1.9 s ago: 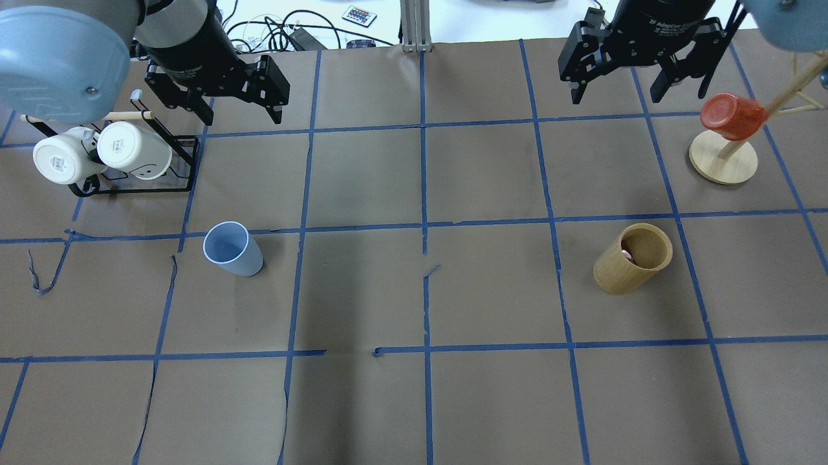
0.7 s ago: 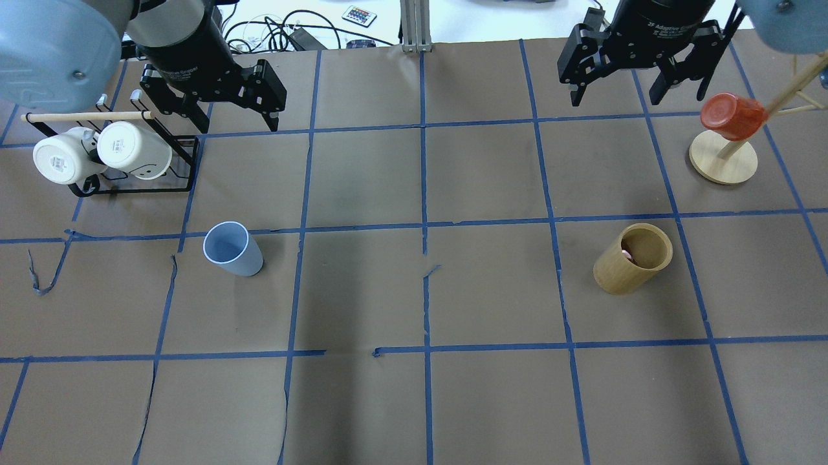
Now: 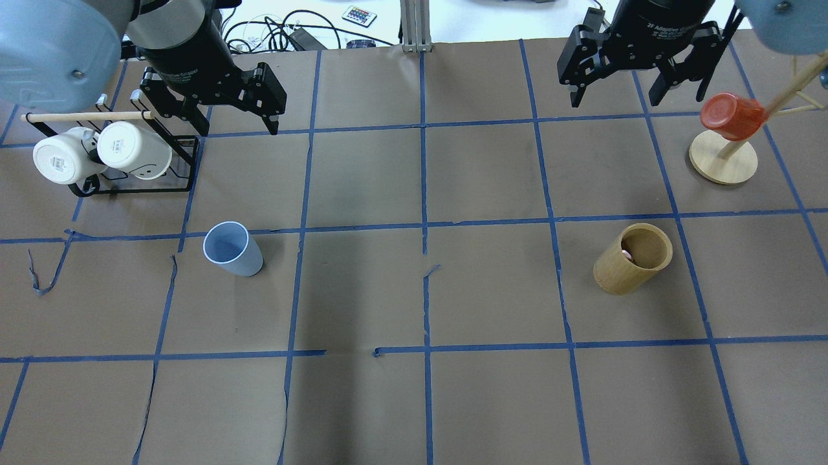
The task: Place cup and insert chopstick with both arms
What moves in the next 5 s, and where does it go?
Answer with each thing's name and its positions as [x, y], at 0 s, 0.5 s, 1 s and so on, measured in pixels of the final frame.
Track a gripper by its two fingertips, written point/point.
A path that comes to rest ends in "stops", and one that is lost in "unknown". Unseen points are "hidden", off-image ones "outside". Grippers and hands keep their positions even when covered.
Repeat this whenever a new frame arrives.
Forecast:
light blue cup: [233, 248] [233, 248] [233, 248] [233, 248] [233, 248] [233, 248] [233, 248] [233, 248] [235, 250] [242, 243] [292, 222]
robot's left gripper: [209, 131]/[273, 129] [210, 132]/[273, 130] [210, 133]/[273, 130] [209, 133]/[273, 131] [204, 146]/[267, 145] [164, 196]/[217, 197] [171, 225]/[219, 226] [186, 238]/[229, 240] [195, 250]/[223, 252] [219, 246]/[221, 246] [257, 219]/[260, 219]

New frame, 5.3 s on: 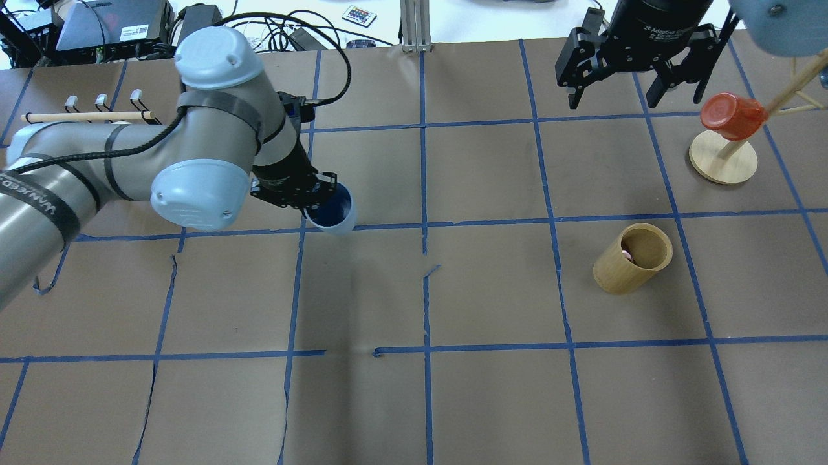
light blue cup: [331, 209] [404, 221] [420, 228] stops
robot's left gripper: [307, 213]/[309, 213] [392, 229]/[395, 228] [400, 234]/[403, 234] [401, 237]/[404, 237] [400, 240]/[405, 239] [381, 226]/[418, 222] [291, 170]/[345, 166] [211, 138]/[273, 138] [206, 138]/[268, 139] [206, 143]/[269, 144] [207, 145]/[270, 145]
robot's right gripper: [575, 103]/[647, 102] [574, 103]/[647, 102] [574, 104]/[647, 103] [575, 110]/[647, 109] [578, 146]/[647, 144] [593, 194]/[660, 188] [592, 245]/[656, 239] [596, 257]/[648, 252] [613, 258]/[631, 256] [627, 249]/[632, 249] [651, 226]/[656, 225]

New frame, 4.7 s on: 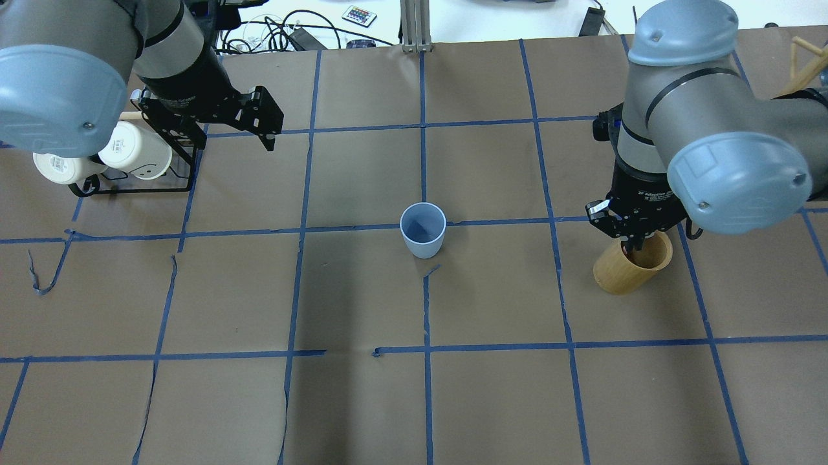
pink chopstick: hidden [635, 240] [634, 206] [618, 176] [553, 175] [488, 175] [429, 183] [427, 208] [429, 214] [436, 220] [431, 240]
robot's right gripper: [634, 242]/[639, 242] [658, 215]/[663, 214] [690, 179]/[695, 178] [647, 144]/[652, 143] [584, 133]/[589, 133] [490, 128]/[495, 128] [436, 155]/[441, 155] [430, 181]/[434, 181] [432, 191]/[436, 190] [428, 193]/[442, 192] [437, 162]/[499, 158]

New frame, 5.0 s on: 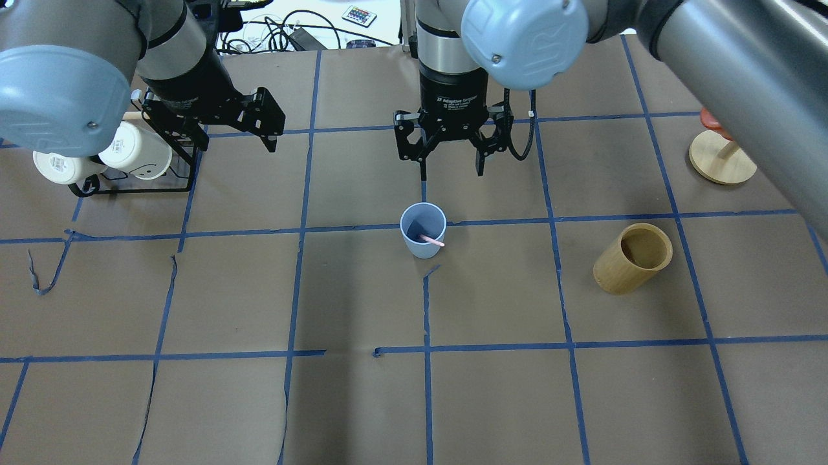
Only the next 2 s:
robot's right gripper: [435, 164]/[497, 159] [537, 109]/[609, 101] [567, 100]/[638, 89] [562, 106]/[631, 96] [561, 105]/[630, 94]

